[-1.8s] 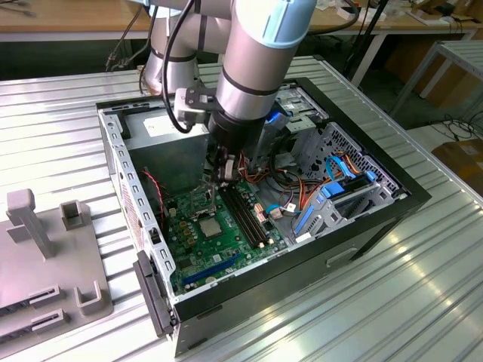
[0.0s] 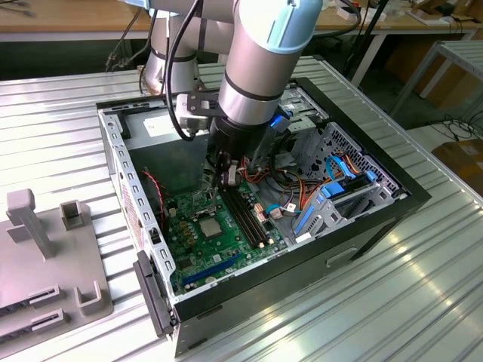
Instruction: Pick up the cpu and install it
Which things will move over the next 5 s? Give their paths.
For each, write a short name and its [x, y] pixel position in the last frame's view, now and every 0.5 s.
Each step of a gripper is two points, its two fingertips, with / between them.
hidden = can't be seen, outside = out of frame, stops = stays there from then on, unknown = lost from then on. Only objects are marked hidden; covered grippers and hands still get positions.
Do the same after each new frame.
metal CPU socket load plate: [202, 202] [202, 203] [202, 204] [203, 206] [205, 213] [208, 224] stops
gripper: [218, 185]/[218, 185] [219, 187]/[219, 187] [220, 189]/[220, 189] [220, 190]/[220, 191] [221, 191]/[221, 192] [221, 192]/[221, 192] [221, 192]/[221, 192] [221, 192]/[221, 192] [219, 195]/[219, 195] [217, 197]/[217, 198] [216, 199]/[216, 199]

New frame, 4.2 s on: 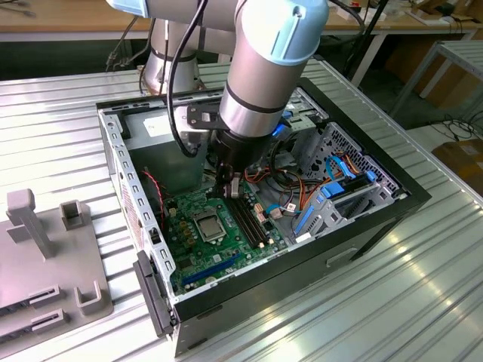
gripper: [219, 196]/[219, 196] [216, 198]/[216, 199] [216, 199]/[216, 199] [216, 199]/[216, 199] [216, 199]/[216, 199] [217, 198]/[217, 198] [221, 196]/[221, 196] [222, 194]/[222, 194] [222, 192]/[222, 193] [222, 190]/[222, 190] [225, 188]/[225, 188]

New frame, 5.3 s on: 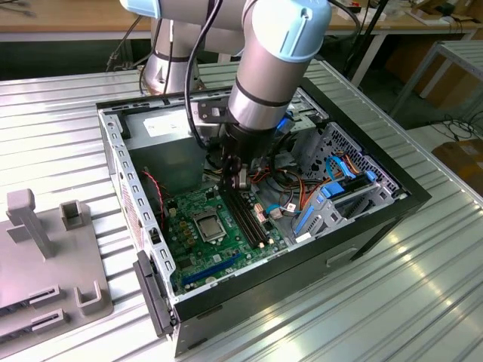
gripper: [225, 187]/[225, 188] [224, 184]/[224, 184] [222, 180]/[222, 180] [221, 178]/[221, 179] [219, 180]/[219, 180] [219, 181]/[219, 181] [220, 182]/[220, 183] [221, 184]/[221, 184] [222, 186]/[222, 186] stops

